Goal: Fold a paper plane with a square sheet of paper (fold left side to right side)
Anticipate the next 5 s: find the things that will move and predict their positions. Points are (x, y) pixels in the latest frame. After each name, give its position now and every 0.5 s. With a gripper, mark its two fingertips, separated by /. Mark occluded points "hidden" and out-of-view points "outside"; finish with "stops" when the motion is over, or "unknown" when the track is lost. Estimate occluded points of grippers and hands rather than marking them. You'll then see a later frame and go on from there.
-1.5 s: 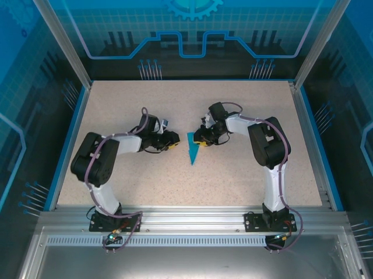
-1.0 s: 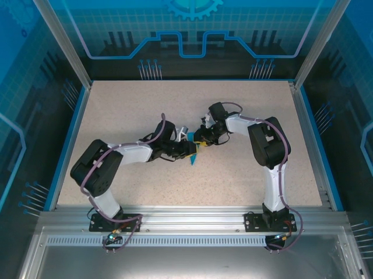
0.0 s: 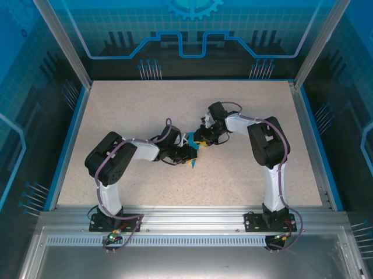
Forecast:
robot's left gripper: (195, 159)/(198, 158) (197, 164)/(199, 163) (192, 177)/(194, 176) (199, 159)/(202, 158) (198, 163)/(201, 163) (198, 163)/(198, 163) stops
robot's right gripper: (194, 142)/(198, 144) (194, 144)/(198, 145) (194, 144)/(197, 146) (194, 144)/(197, 146) (194, 144)/(197, 146) (202, 141)/(204, 142) (195, 151)/(196, 152) (193, 150)/(195, 151) (195, 144)/(196, 144) (198, 134)/(200, 135) (199, 131)/(200, 132)

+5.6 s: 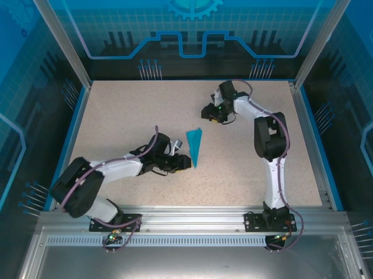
teal folded paper: (195, 144) (195, 144) (197, 145) (205, 149) (214, 152) (214, 152) (215, 153) (215, 152) (213, 153) (211, 146) (213, 119)
robot's left gripper: (186, 168)/(192, 166) (162, 153)/(176, 151) (159, 153)/(174, 151) (158, 154)/(173, 152) (157, 153)/(173, 151) (158, 150)/(177, 147) stops
robot's right gripper: (202, 118)/(209, 120) (192, 134)/(204, 134) (199, 146)/(200, 146) (209, 148)/(209, 148) (221, 148)/(229, 149) (208, 159)/(221, 158) (211, 161)/(219, 160) (211, 160)/(218, 159) (212, 161)/(217, 160) (213, 154)/(214, 154) (213, 127)/(214, 127)

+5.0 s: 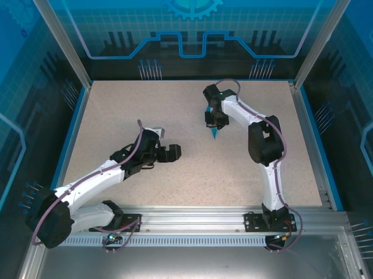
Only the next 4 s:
robot's left gripper: (160, 150)/(178, 150) (164, 152)/(182, 154) (164, 153)/(182, 155) (164, 153)/(182, 155) (156, 147)/(175, 147) (122, 128)/(144, 124) (114, 141)/(136, 139) (124, 135)/(144, 136) (122, 131)/(141, 131)
robot's right gripper: (213, 127)/(214, 127) (211, 129)/(213, 129) (210, 129)/(214, 129) (209, 130)/(214, 129) (210, 117)/(224, 115) (250, 132)/(273, 131) (247, 138)/(268, 137) (240, 133)/(259, 131) (239, 130)/(259, 127)

